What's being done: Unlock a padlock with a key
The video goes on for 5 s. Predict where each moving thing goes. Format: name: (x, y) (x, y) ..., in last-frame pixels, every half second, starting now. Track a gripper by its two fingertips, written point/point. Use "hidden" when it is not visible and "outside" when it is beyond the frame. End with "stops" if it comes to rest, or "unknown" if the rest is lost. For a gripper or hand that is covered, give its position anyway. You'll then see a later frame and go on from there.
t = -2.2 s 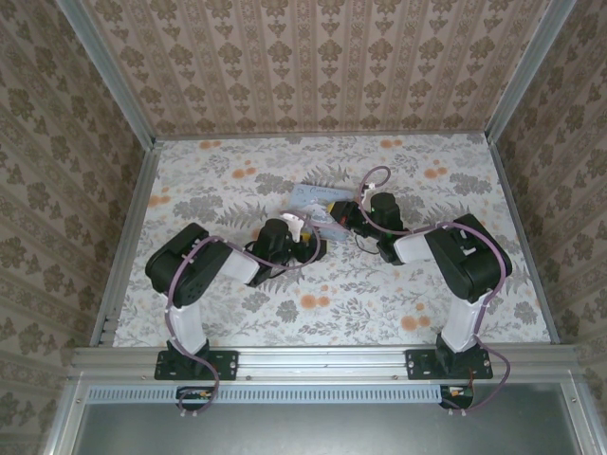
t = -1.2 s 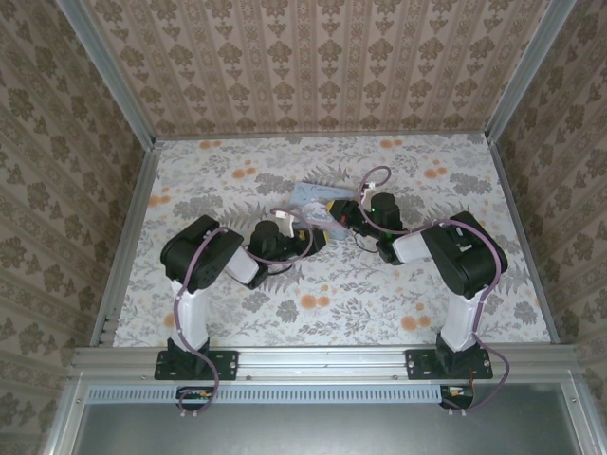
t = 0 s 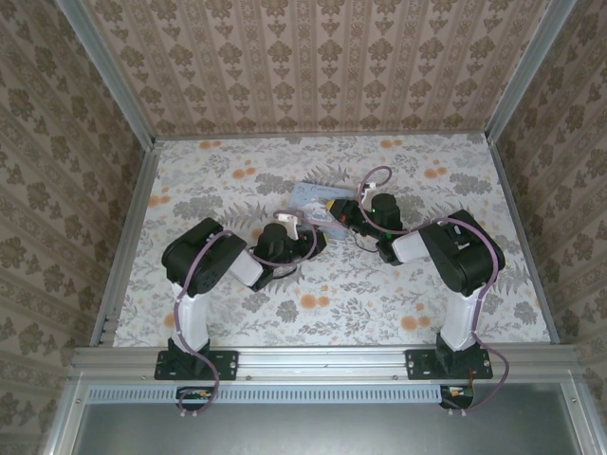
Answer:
robot's right gripper: (328, 203)/(328, 203) (329, 202)/(329, 202) (337, 219)/(337, 220) (333, 252)/(333, 253) (331, 250)/(332, 250) (330, 245)/(331, 245) (329, 240)/(329, 241) (328, 239)/(328, 239) stops

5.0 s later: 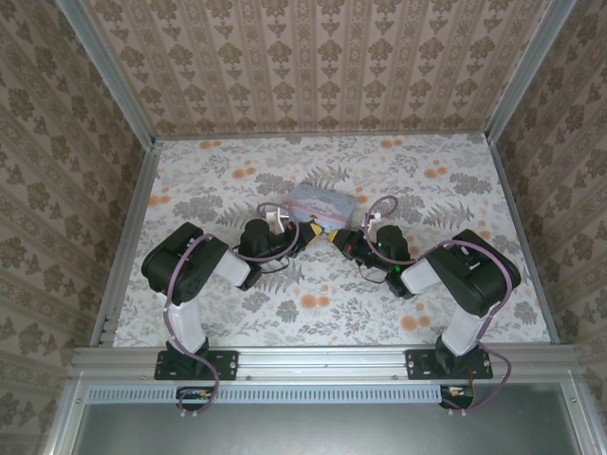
light blue and pink tin box: (321, 210) (319, 208) (317, 206) (316, 205) (315, 203) (313, 202) (311, 200) stops
small blue padlock: (321, 229) (321, 225) (321, 220) (321, 219) (320, 219) (318, 217) (317, 213) (316, 211) stops
robot's left gripper: (322, 228)/(322, 227) (322, 223)/(323, 222) (324, 220)/(324, 219) (323, 216)/(323, 215) (324, 219)/(325, 218) (322, 217)/(322, 216) (320, 212)/(320, 211) (320, 211)/(320, 210) stops
robot's right gripper: (328, 235)/(329, 235) (328, 229)/(329, 229) (330, 224)/(330, 224) (329, 220)/(329, 221) (330, 222)/(331, 222) (328, 217)/(328, 218) (327, 213)/(327, 213) (327, 212)/(327, 212) (325, 208)/(325, 208) stops

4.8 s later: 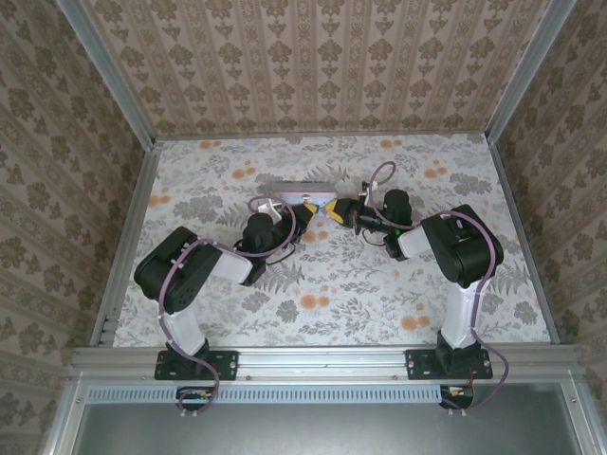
light blue and pink tin box: (306, 198) (307, 198) (309, 199) (310, 200) (311, 200) (311, 199) (312, 197) (321, 203) (323, 207) stops
small blue padlock: (315, 208) (315, 208) (317, 209) (317, 208) (319, 206) (319, 206) (319, 207) (321, 219) (322, 224) stops
small metal key: (322, 209) (322, 209) (323, 209) (324, 209) (324, 208) (323, 208) (322, 208) (325, 227) (326, 234) stops
robot's left gripper: (318, 207)/(318, 207) (318, 206)/(318, 206) (320, 207)/(320, 207) (320, 207)/(320, 206) (323, 205)/(323, 204) (323, 204)/(323, 203) (322, 205)/(322, 205) (325, 221)/(325, 220) (325, 223)/(326, 222) stops
robot's right gripper: (325, 206)/(325, 206) (324, 205)/(324, 206) (326, 207)/(326, 207) (326, 207)/(326, 208) (326, 205)/(326, 206) (324, 203)/(324, 203) (323, 204)/(323, 206) (319, 215)/(324, 224) (329, 240)/(339, 246) (333, 244)/(347, 239) (330, 251)/(342, 239)

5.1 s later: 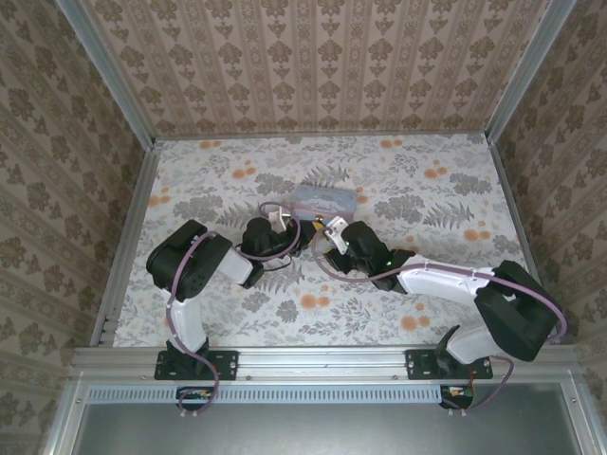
small blue padlock: (322, 226) hidden hidden hidden (318, 245) (321, 244) (322, 238) stops
small metal key: (322, 237) hidden hidden hidden (321, 254) (323, 254) (324, 247) stops
robot's left gripper: (324, 226)/(324, 225) (324, 227)/(324, 227) (324, 227)/(325, 227) (325, 230)/(326, 229) (321, 243)/(322, 243) (317, 247)/(323, 240) (308, 240)/(317, 234) (273, 211)/(293, 207) (253, 195)/(284, 193) (251, 200)/(282, 196) (257, 203)/(288, 200)
robot's right gripper: (328, 250)/(340, 238) (323, 243)/(333, 233) (327, 234)/(329, 232) (324, 239)/(337, 230) (322, 249)/(335, 248) (325, 237)/(337, 239) (327, 219)/(338, 222) (329, 216)/(339, 219) (330, 224)/(340, 226) (324, 233)/(335, 234) (318, 234)/(327, 234)

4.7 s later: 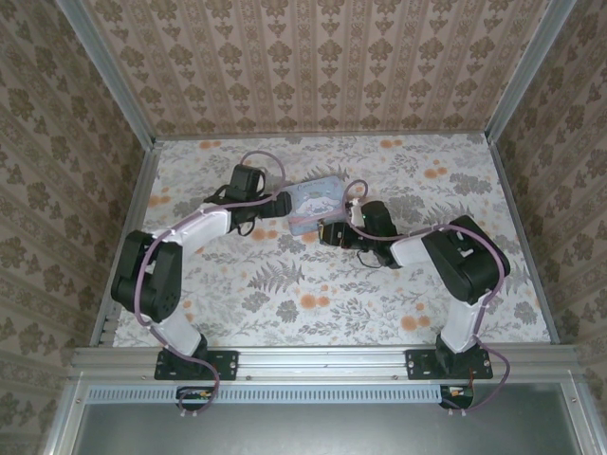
small blue padlock: (323, 236) (324, 236) (326, 236) (328, 236) (332, 234) (338, 228) (344, 219) (348, 212) (358, 218) (369, 233) (377, 248)
small metal key: (325, 245) (325, 245) (325, 245) (325, 245) (326, 243) (330, 238) (338, 227) (343, 222) (352, 225) (363, 238) (372, 255)
robot's left gripper: (256, 203)/(286, 199) (258, 203)/(288, 200) (266, 206)/(297, 205) (270, 206)/(302, 209) (277, 208)/(309, 210) (281, 208)/(313, 210) (286, 207)/(317, 208) (288, 206)/(319, 208) (288, 207)/(319, 208) (283, 210)/(315, 212) (271, 206)/(305, 209)
robot's right gripper: (320, 232)/(330, 232) (319, 234)/(326, 235) (322, 235)/(323, 235) (327, 236)/(327, 236) (331, 234)/(331, 234) (334, 231)/(334, 231) (344, 217)/(345, 217) (346, 209)/(346, 209) (355, 215)/(355, 215) (370, 239)/(371, 240) (382, 236)/(393, 245)

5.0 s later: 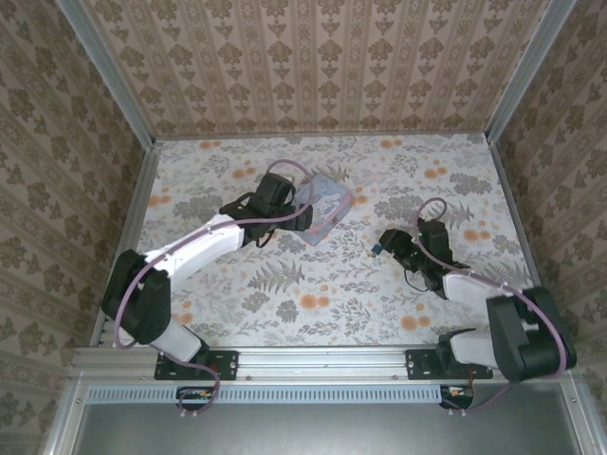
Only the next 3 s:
robot's left gripper: (271, 207)/(305, 210) (231, 199)/(268, 198) (176, 208)/(213, 200) (172, 220)/(207, 215) (179, 218)/(212, 214) stops
robot's right gripper: (382, 236)/(393, 246) (405, 213)/(426, 230) (427, 191)/(457, 206) (432, 201)/(465, 212) (421, 205)/(454, 211) (411, 204)/(443, 205) (406, 206)/(439, 206)

